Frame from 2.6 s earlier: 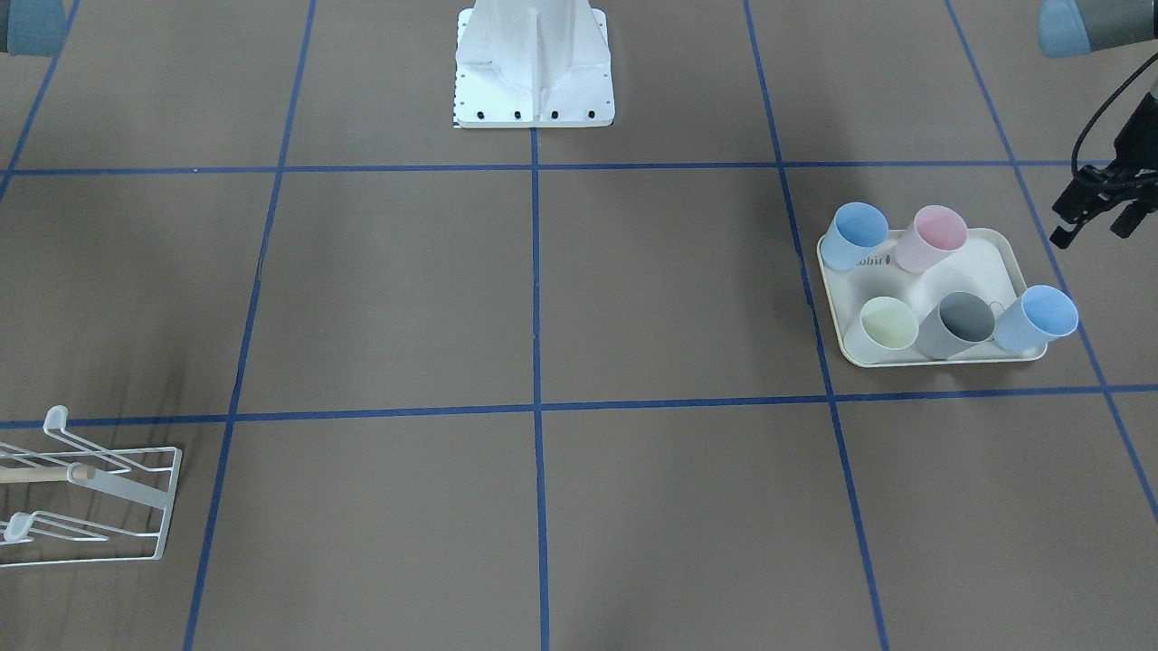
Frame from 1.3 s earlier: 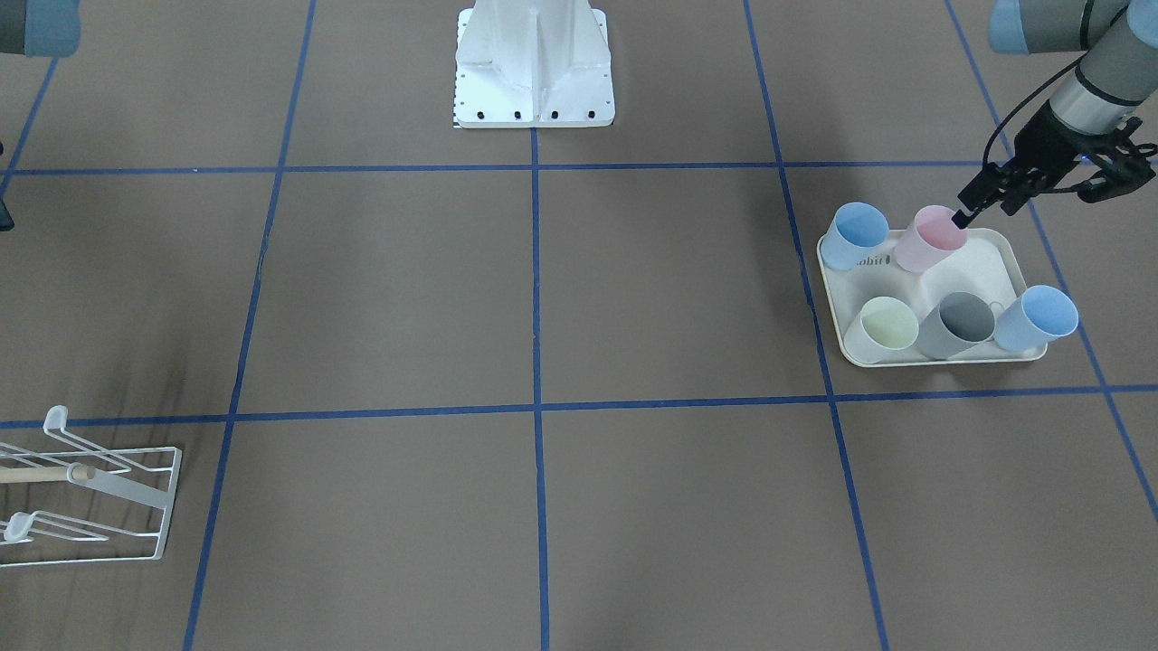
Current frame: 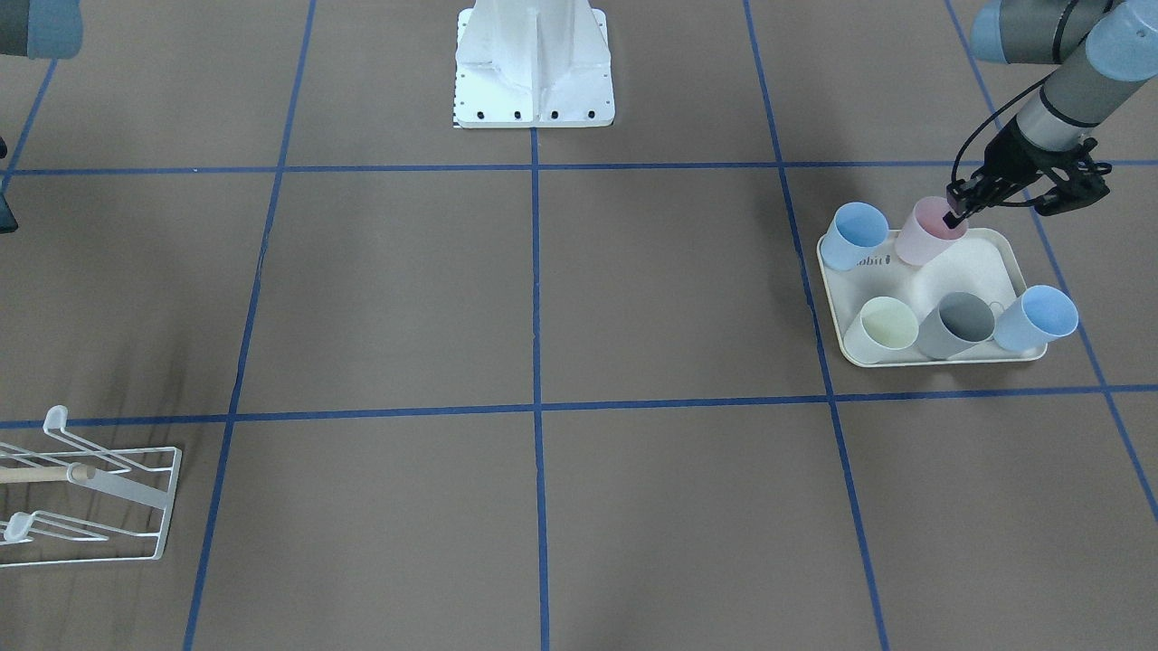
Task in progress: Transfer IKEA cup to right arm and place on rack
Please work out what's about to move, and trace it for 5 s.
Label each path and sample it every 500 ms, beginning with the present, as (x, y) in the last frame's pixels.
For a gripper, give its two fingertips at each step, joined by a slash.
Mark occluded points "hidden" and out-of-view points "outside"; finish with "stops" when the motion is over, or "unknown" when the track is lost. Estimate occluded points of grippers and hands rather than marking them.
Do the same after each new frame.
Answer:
pink cup: (928, 231) (975, 228) (1021, 224) (1051, 224) (961, 247) (804, 211) (678, 178) (654, 160) (630, 142) (611, 137) (598, 156)
robot's left gripper: (951, 224)/(950, 224) (1018, 205)/(1017, 206) (1078, 186)/(1076, 186) (1080, 212)/(1079, 213) (982, 231)/(982, 231) (831, 218)/(831, 218) (664, 174)/(664, 173) (602, 134)/(602, 133) (611, 135)/(611, 134) (618, 144)/(619, 143) (604, 161)/(605, 160)
robot's right gripper: (2, 237)/outside (7, 237)/outside (15, 241)/outside (38, 239)/outside (72, 227)/(47, 276) (107, 206)/(98, 260) (155, 158)/(160, 222) (260, 117)/(267, 185) (399, 83)/(398, 150) (460, 92)/(457, 156) (480, 97)/(476, 159)

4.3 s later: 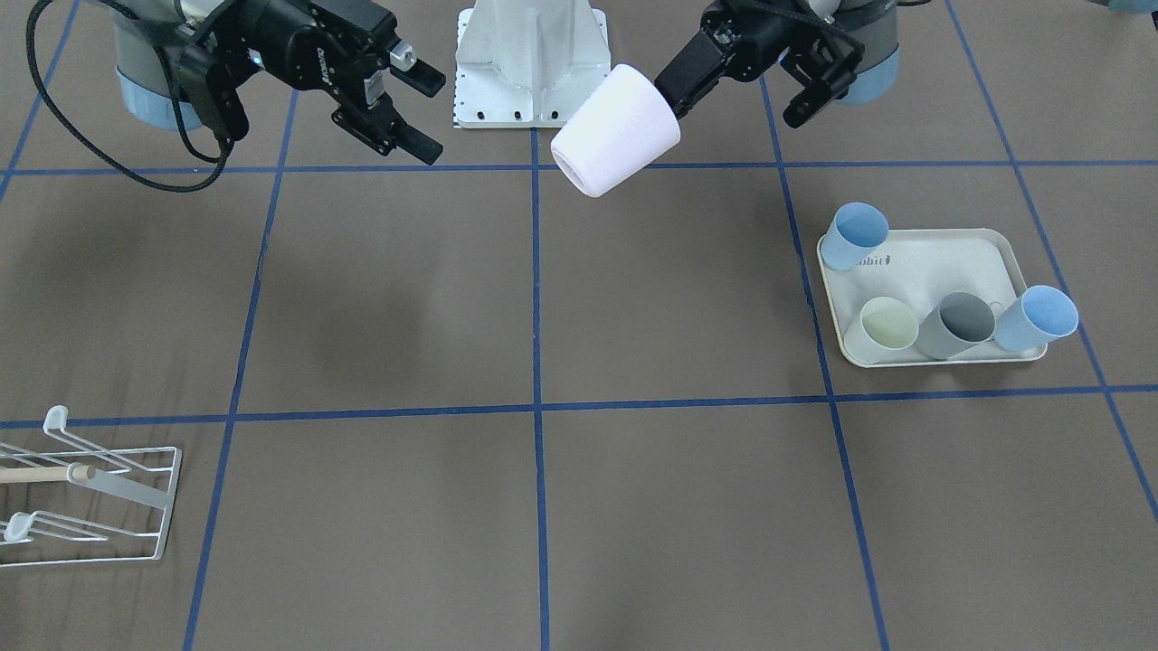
pink cup: (615, 130) (603, 149) (590, 168) (569, 166) (544, 155) (518, 145) (505, 139) (493, 135) (482, 130) (468, 134) (453, 139)
robot's left gripper: (619, 139)/(620, 138) (610, 158)/(611, 157) (591, 173)/(592, 173) (574, 181)/(574, 180) (548, 167)/(549, 166) (522, 150)/(523, 149) (504, 139)/(504, 138) (489, 137)/(490, 136) (486, 135)/(486, 134) (489, 137)/(495, 117) (499, 139)/(510, 102)
robot's right gripper: (446, 92)/(443, 156) (475, 92)/(472, 155) (482, 104)/(478, 164) (483, 106)/(479, 165) (483, 110)/(479, 168) (483, 113)/(478, 171) (482, 119)/(478, 175) (483, 121)/(478, 177) (484, 132)/(479, 181) (488, 142)/(483, 181) (458, 147)/(456, 191)

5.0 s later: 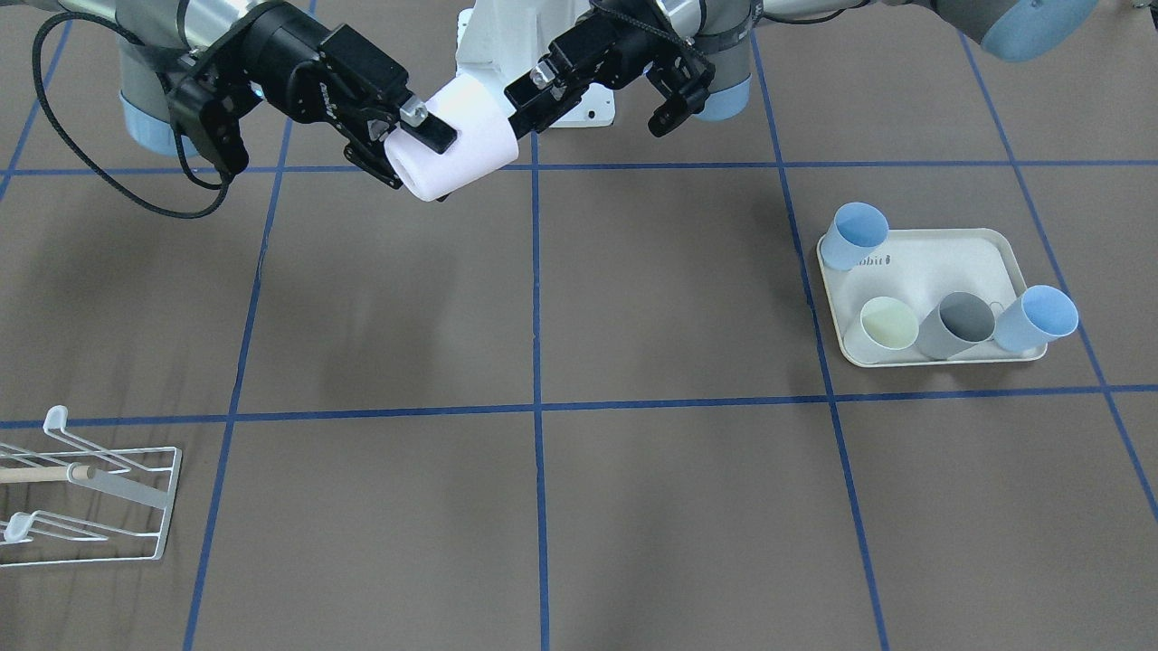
pink cup: (452, 139) (362, 217) (283, 320) (205, 424) (87, 525) (11, 586) hidden hidden hidden hidden hidden
robot's left gripper: (499, 139)/(510, 102) (510, 151)/(507, 97) (553, 168)/(516, 100) (672, 220)/(609, 170) (836, 271)/(766, 250) (965, 281)/(893, 273) (1011, 270)/(941, 265) stops
robot's right gripper: (452, 150)/(451, 194) (365, 225)/(361, 270) (298, 336)/(264, 369) (224, 438)/(166, 455) (77, 562)/outside outside outside outside outside outside outside

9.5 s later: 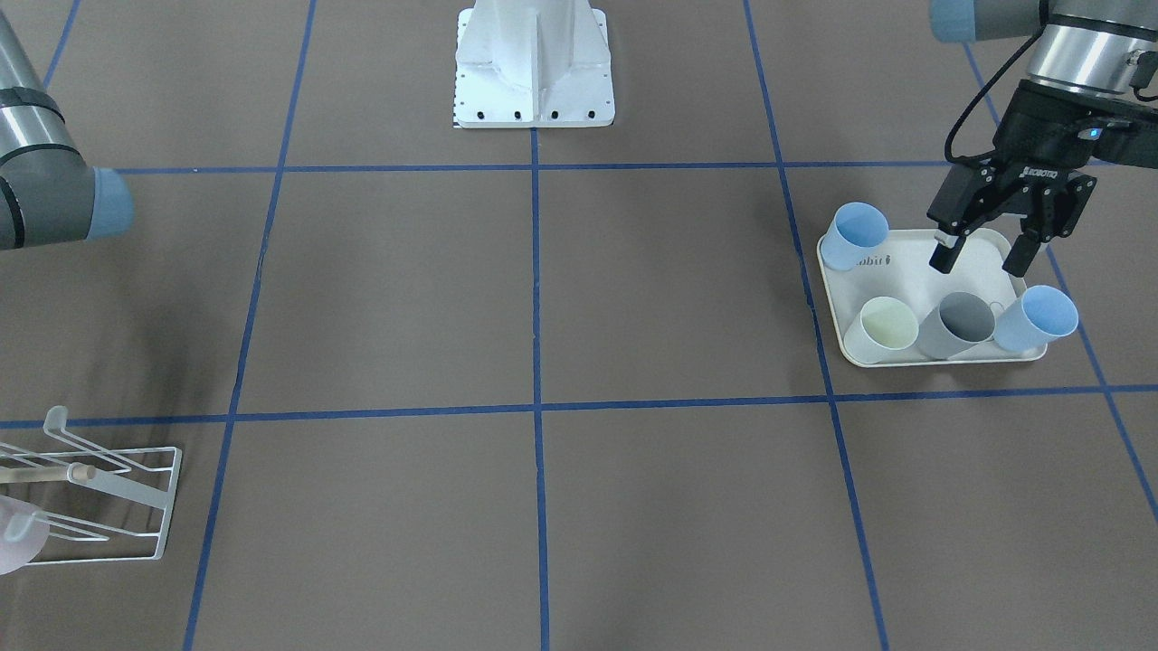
light blue cup: (852, 235) (852, 235) (852, 235) (852, 235) (852, 235) (852, 235) (852, 235) (852, 235) (852, 235) (883, 219) (899, 200)
robot's left gripper: (1009, 274)/(940, 270) (1014, 280)/(945, 278) (1014, 259)/(953, 262) (1020, 228)/(966, 238) (948, 207)/(899, 220) (923, 203)/(873, 216) (914, 211)/(868, 223) (905, 222)/(865, 234) (885, 227)/(866, 232) (894, 207)/(893, 208) (940, 189)/(939, 190)
robot's right gripper: outside outside outside (9, 330)/outside (62, 308)/(29, 344) (85, 297)/(58, 337) (88, 298)/(61, 338) (91, 303)/(63, 342) (99, 306)/(70, 344) (107, 305)/(77, 343) (123, 299)/(93, 339)

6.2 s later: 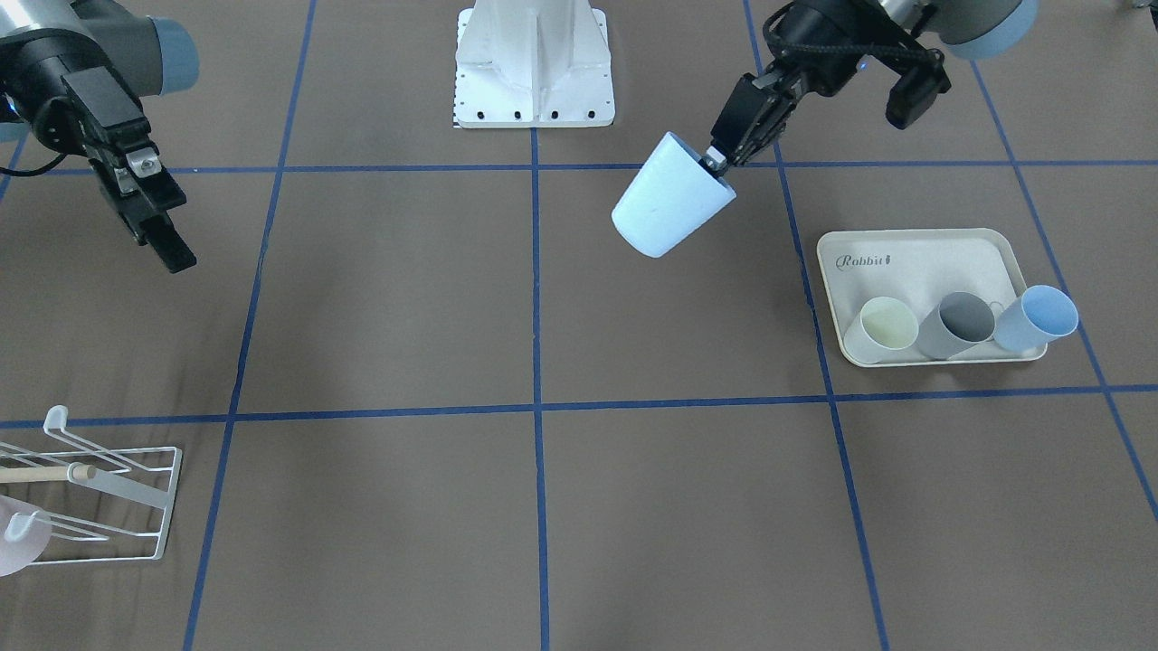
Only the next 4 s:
light blue cup: (671, 195) (589, 151) (558, 137) (564, 147) (571, 156) (563, 166) (548, 176) (535, 183) (525, 183)
robot's left gripper: (693, 192)/(692, 191) (594, 151)/(594, 150) (558, 141)/(558, 140) (572, 156)/(573, 155) (577, 166)/(578, 165) (575, 182)/(576, 181) (560, 190)/(560, 189) (540, 189)/(540, 189) (531, 188)/(532, 187)
robot's right gripper: (177, 211)/(188, 268) (218, 174)/(242, 230) (297, 135)/(322, 191) (419, 133)/(431, 184) (489, 151)/(487, 202) (499, 146)/(492, 202) stops

